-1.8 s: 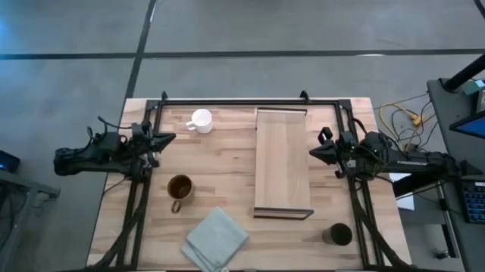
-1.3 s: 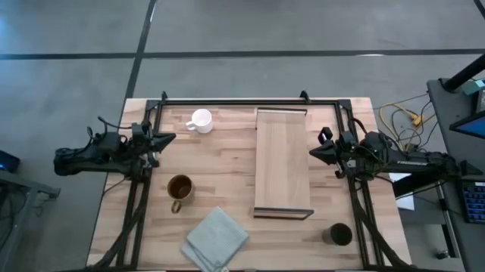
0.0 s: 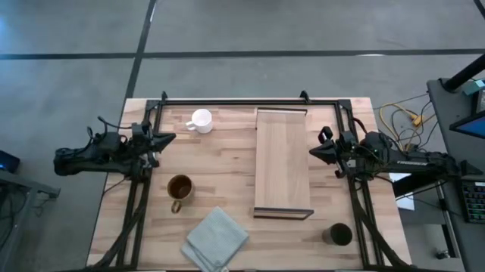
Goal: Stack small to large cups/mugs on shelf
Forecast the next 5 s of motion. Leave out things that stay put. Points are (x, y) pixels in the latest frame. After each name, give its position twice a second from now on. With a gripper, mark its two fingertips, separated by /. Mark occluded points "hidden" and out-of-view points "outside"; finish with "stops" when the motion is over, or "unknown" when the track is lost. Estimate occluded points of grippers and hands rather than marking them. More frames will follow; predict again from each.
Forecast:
white mug: (200, 121) (200, 121) (200, 121) (200, 121) (200, 121) (200, 121) (200, 121) (200, 121) (200, 121) (200, 121) (210, 119)
robot's left gripper: (179, 136)/(179, 136) (179, 136)/(179, 136) (179, 134)/(179, 134) (179, 114)/(179, 114) (202, 105)/(202, 105) (207, 110)/(207, 110) (205, 106)/(207, 110) (206, 116)/(208, 121) (207, 118)/(209, 122) (208, 121)/(209, 124) (204, 122)/(204, 122)
robot's right gripper: (310, 151)/(310, 151) (311, 149)/(311, 149) (315, 141)/(315, 141) (321, 124)/(321, 124) (298, 132)/(298, 132) stops

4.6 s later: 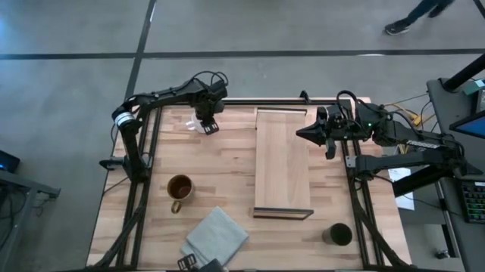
white mug: (200, 121) (213, 118) (230, 114) (252, 118) (270, 121) (273, 122) stops
robot's left gripper: (208, 122)/(209, 124) (203, 122)/(203, 122) (228, 120)/(228, 120) (260, 121)/(260, 121) (265, 129)/(265, 129) (270, 127)/(270, 127) (269, 128)/(269, 129) (272, 126)/(272, 129) (276, 125)/(276, 129) (246, 135)/(246, 138) (224, 153)/(225, 156)
robot's right gripper: (296, 133)/(296, 133) (296, 133)/(296, 133) (298, 133)/(298, 133) (299, 135)/(299, 135) (299, 136)/(299, 136) (297, 135)/(297, 135) (294, 134)/(294, 134) (291, 129)/(291, 129) (290, 133)/(290, 133) (287, 146)/(287, 146) (285, 153)/(285, 153)

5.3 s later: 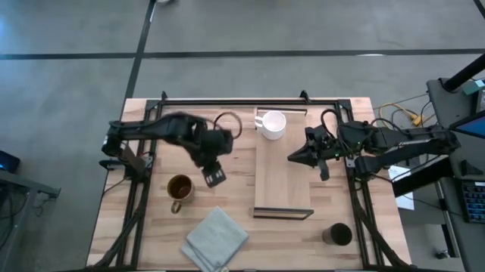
olive-brown mug: (180, 191) (180, 191) (180, 191) (180, 191) (181, 192) (182, 192) (182, 189) (187, 186) (202, 180) (217, 174) (233, 165)
robot's left gripper: (215, 171)/(216, 174) (191, 197)/(193, 199) (188, 196)/(190, 198) (188, 193)/(190, 195) (196, 193)/(199, 194) (195, 195)/(197, 197) (188, 194)/(190, 196) (192, 193)/(192, 193) (205, 182)/(205, 182) (223, 180)/(223, 180) (235, 171)/(235, 171)

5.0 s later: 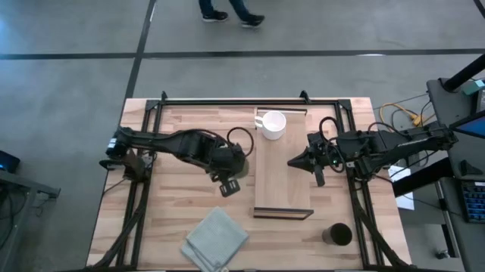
olive-brown mug: (233, 165) (245, 162) (258, 158) (269, 155) (272, 155) stops
robot's left gripper: (235, 171)/(235, 171) (251, 163)/(251, 163) (263, 159)/(263, 159) (269, 161)/(269, 161) (272, 162)/(272, 162) (273, 159)/(273, 160) (275, 158)/(275, 159) (278, 160)/(278, 160) (279, 160)/(279, 161) stops
robot's right gripper: (288, 163)/(288, 163) (290, 155)/(290, 155) (294, 153)/(294, 153) (297, 151)/(297, 151) (298, 153)/(298, 153) (297, 155)/(297, 155) (293, 158)/(293, 158) stops

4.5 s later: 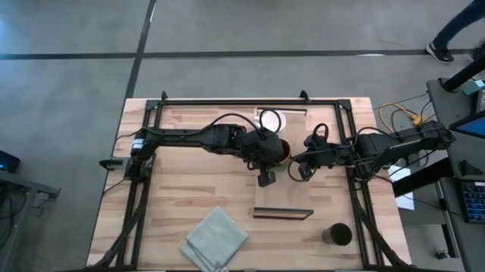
robot's left gripper: (281, 162)/(281, 163) (282, 162)/(282, 163) (286, 159)/(287, 163) (286, 155)/(287, 160) (267, 140)/(268, 140) (255, 115)/(255, 115) (254, 122)/(254, 122) (260, 118)/(260, 118) (264, 119)/(264, 119) stops
robot's right gripper: (292, 159)/(292, 159) (292, 159)/(292, 159) (293, 158)/(293, 158) (303, 163)/(303, 163) (310, 175)/(310, 175) stops

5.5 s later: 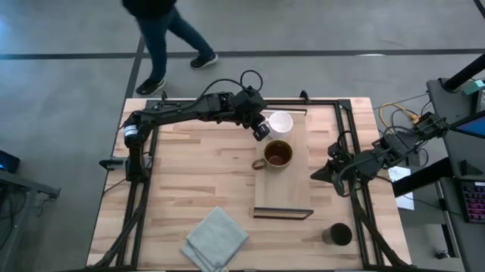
robot's left gripper: (265, 118)/(265, 118) (269, 114)/(269, 114) (263, 120)/(263, 120) (263, 125)/(263, 125) (260, 124)/(260, 124) (258, 125)/(258, 125) (255, 126)/(255, 126) (255, 130)/(255, 130) stops
robot's right gripper: (311, 177)/(311, 177) (311, 177)/(311, 177) (322, 178)/(322, 178) (313, 176)/(313, 176) (330, 184)/(330, 182) (342, 206)/(344, 201) (340, 232)/(343, 228) (344, 231)/(346, 227) (345, 228)/(347, 224) (345, 224)/(347, 222) (356, 223)/(356, 223)

